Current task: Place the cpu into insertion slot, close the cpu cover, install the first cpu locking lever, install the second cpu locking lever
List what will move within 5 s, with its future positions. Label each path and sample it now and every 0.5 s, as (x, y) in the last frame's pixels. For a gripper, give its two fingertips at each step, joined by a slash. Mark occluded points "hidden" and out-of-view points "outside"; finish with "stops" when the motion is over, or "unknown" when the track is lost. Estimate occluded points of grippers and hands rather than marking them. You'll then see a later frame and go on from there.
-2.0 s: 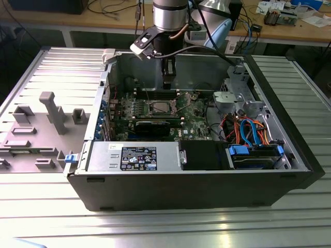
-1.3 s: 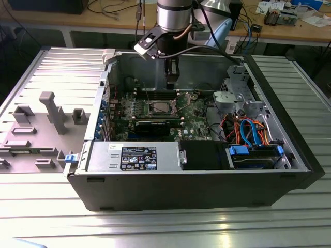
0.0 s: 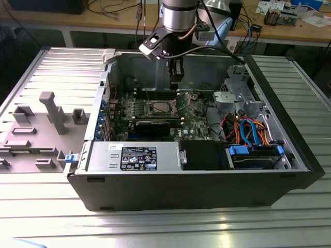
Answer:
gripper: (174, 89)/(174, 89) (175, 89)/(175, 89) (176, 89)/(176, 89) (177, 89)/(177, 89) (178, 89)/(178, 89) (179, 89)/(179, 89) (179, 89)/(179, 89) stops

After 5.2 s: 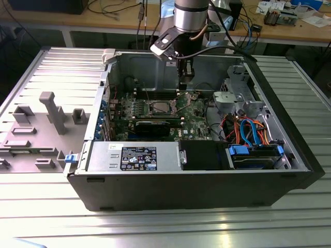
gripper: (182, 89)/(182, 89) (183, 89)/(183, 89) (184, 89)/(184, 89) (184, 89)/(184, 89) (185, 89)/(185, 89) (186, 89)/(186, 89) (187, 89)/(187, 89) (188, 89)/(188, 89) (189, 89)/(189, 89) stops

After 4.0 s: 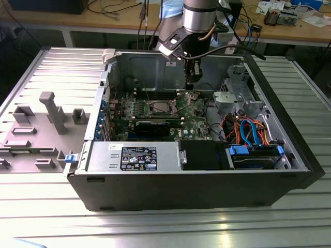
gripper: (189, 89)/(189, 89) (190, 89)/(190, 89) (191, 89)/(191, 89) (192, 90)/(192, 89) (193, 90)/(193, 89) (195, 90)/(195, 90) (196, 90)/(196, 90) (197, 90)/(196, 90) (197, 90)/(197, 90) stops

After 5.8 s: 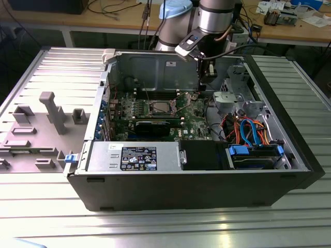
gripper: (201, 90)/(201, 90) (202, 90)/(202, 90) (203, 90)/(203, 90) (204, 90)/(204, 90) (205, 90)/(205, 90) (205, 90)/(205, 90) (204, 92)/(204, 91) (200, 94)/(200, 94) (197, 94)/(197, 94) (197, 96)/(197, 96) (197, 97)/(197, 97)

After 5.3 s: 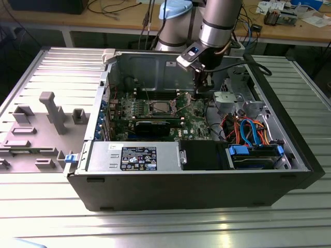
metal CPU socket cover: (182, 103) (180, 102) (178, 102) (175, 102) (172, 101) (169, 102) (166, 104) (163, 106) stops
gripper: (196, 98)/(196, 98) (193, 98)/(192, 98) (188, 98)/(188, 98) (182, 98)/(182, 98) (176, 99)/(176, 99) (168, 101)/(168, 101) (159, 103)/(159, 103) (156, 105)/(156, 105) (156, 107)/(156, 107) (158, 102)/(158, 102) (158, 99)/(158, 99)

